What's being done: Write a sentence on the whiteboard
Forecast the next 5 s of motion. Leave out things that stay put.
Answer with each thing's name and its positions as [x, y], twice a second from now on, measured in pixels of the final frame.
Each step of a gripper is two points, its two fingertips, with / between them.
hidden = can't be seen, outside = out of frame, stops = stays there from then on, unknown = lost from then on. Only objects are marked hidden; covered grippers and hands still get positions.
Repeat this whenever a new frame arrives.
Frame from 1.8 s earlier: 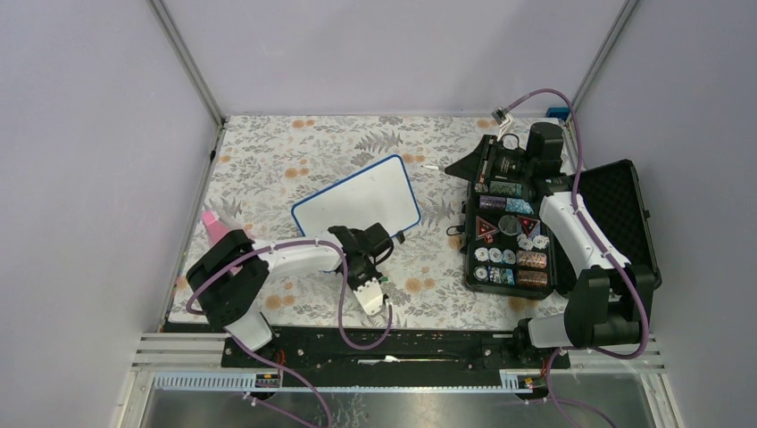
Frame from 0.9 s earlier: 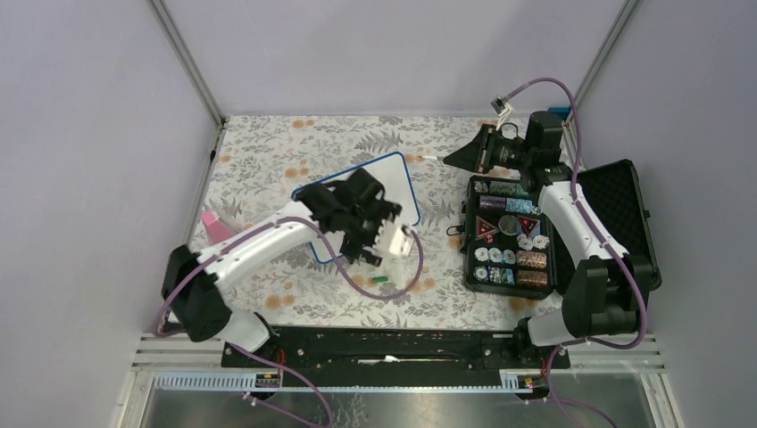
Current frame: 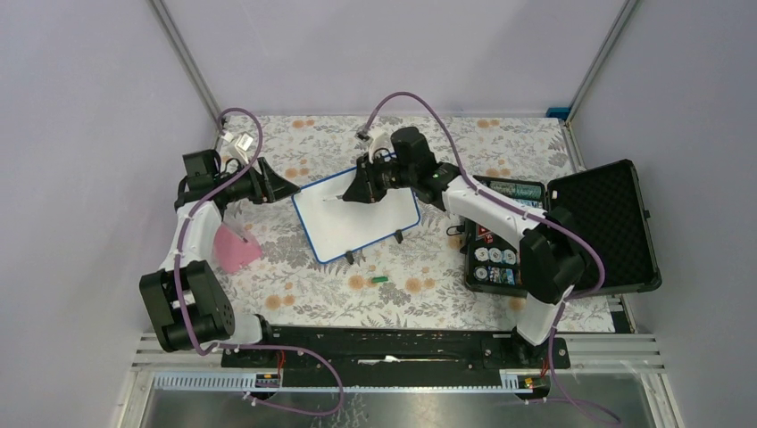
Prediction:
white marker pen: [342, 197] [331, 200] [324, 198] [320, 200] [322, 203] [321, 200] [321, 198] [323, 194] [328, 190] stops
robot's right gripper: [344, 197]/[345, 196] [333, 200]/[335, 199] [325, 198]/[326, 197] [320, 201]/[322, 200] [322, 204]/[323, 202] [321, 197]/[322, 196] [321, 197]/[323, 195] [322, 196]/[323, 195] [331, 189]/[332, 188] stops

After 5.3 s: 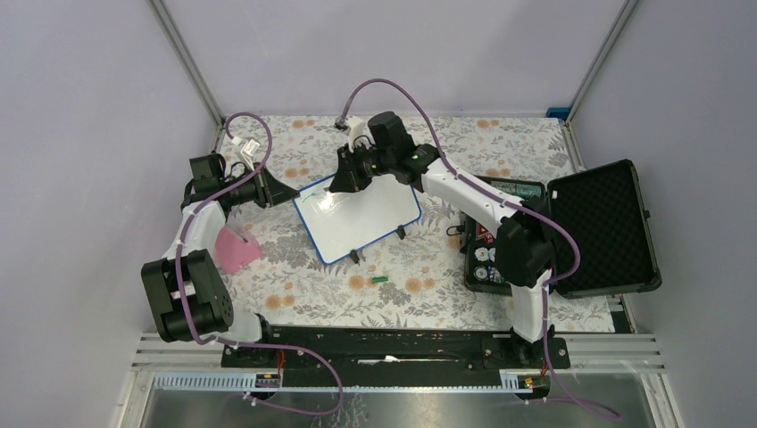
white marker pen: [331, 189] [329, 191] [328, 193] [330, 203] [333, 203] [336, 196] [339, 194] [342, 200] stops
robot's right gripper: [331, 189]/[332, 188] [329, 190]/[330, 189] [328, 191]/[330, 190] [332, 208]/[333, 207] [333, 206]/[334, 204] [340, 192]/[341, 191] [341, 193]/[342, 192] [344, 200]/[345, 199] stops

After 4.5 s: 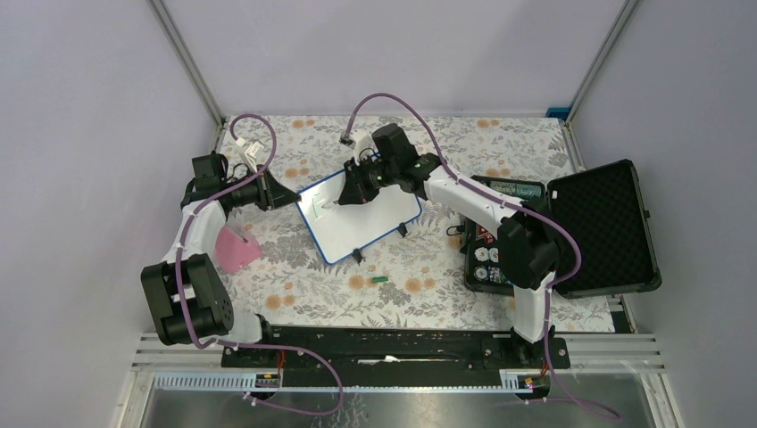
white marker pen: [338, 202] [340, 204] [342, 205] [345, 206] [345, 202] [345, 198] [341, 199] [341, 200] [349, 195] [357, 190] [355, 193]
robot's right gripper: [340, 201]/[341, 200] [340, 204]/[341, 203] [342, 207]/[344, 206] [347, 205]/[348, 203] [347, 201]/[349, 199] [347, 197]/[348, 196] [342, 198]/[344, 197] [340, 201]/[342, 200] [354, 192]/[355, 190] stops

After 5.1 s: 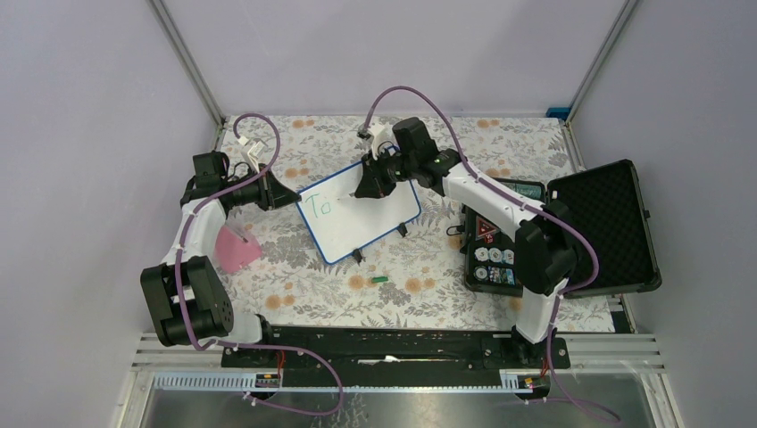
robot's right gripper: [356, 194]/[357, 193] [357, 197]/[358, 195] [353, 195]/[354, 193] [350, 198]/[352, 197] [353, 203]/[354, 201] [357, 200]/[358, 198] [356, 178]/[357, 177] [355, 178]/[356, 177] [356, 187]/[357, 186] [355, 197]/[357, 196] [358, 201]/[359, 200]

